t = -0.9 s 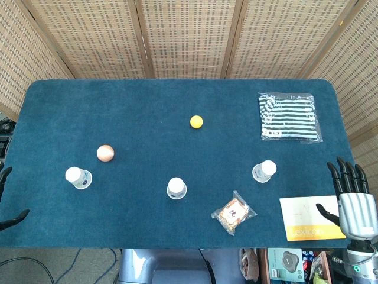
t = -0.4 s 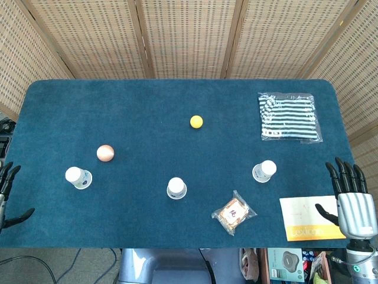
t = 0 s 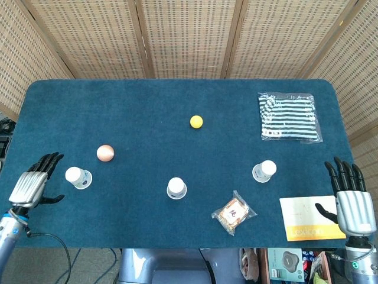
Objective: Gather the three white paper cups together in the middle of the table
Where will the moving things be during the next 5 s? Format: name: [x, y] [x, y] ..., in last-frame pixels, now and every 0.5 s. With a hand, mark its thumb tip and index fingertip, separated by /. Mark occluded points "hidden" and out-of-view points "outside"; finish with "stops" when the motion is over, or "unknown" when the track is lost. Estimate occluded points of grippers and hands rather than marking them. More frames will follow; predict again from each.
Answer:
white paper cup: [79, 177] [79, 177] [85, 176] [126, 181] [149, 185] [153, 188] stops
white paper cup: [264, 171] [264, 171] [264, 171] [264, 171] [264, 171] [264, 171] [264, 171] [264, 171] [264, 171] [261, 170] [238, 173]
left robot hand: [63, 196]/[63, 155] [79, 186]/[81, 160] [86, 185]/[87, 165] [124, 191]/[131, 171] [145, 194]/[156, 172] [146, 197]/[162, 165] [112, 188]/[120, 149] [66, 184]/[59, 141] [46, 185]/[33, 142] [43, 185]/[29, 142] [43, 188]/[30, 144]
right robot hand: [316, 204]/[326, 162] [318, 203]/[330, 160] [319, 202]/[331, 160] [319, 202]/[332, 160] [321, 201]/[335, 159] [321, 202]/[334, 160] [313, 199]/[318, 155] [295, 189]/[291, 152] [279, 183]/[273, 155] [269, 180]/[265, 158] [246, 182]/[242, 160]

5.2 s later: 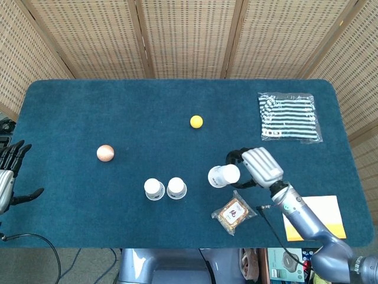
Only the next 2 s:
white paper cup: [224, 176] [178, 184] [166, 182] stops
right robot hand: [233, 185]/[227, 161] [187, 193]/[175, 169] [174, 190]/[162, 167] [172, 191]/[161, 168] [171, 195]/[149, 156]

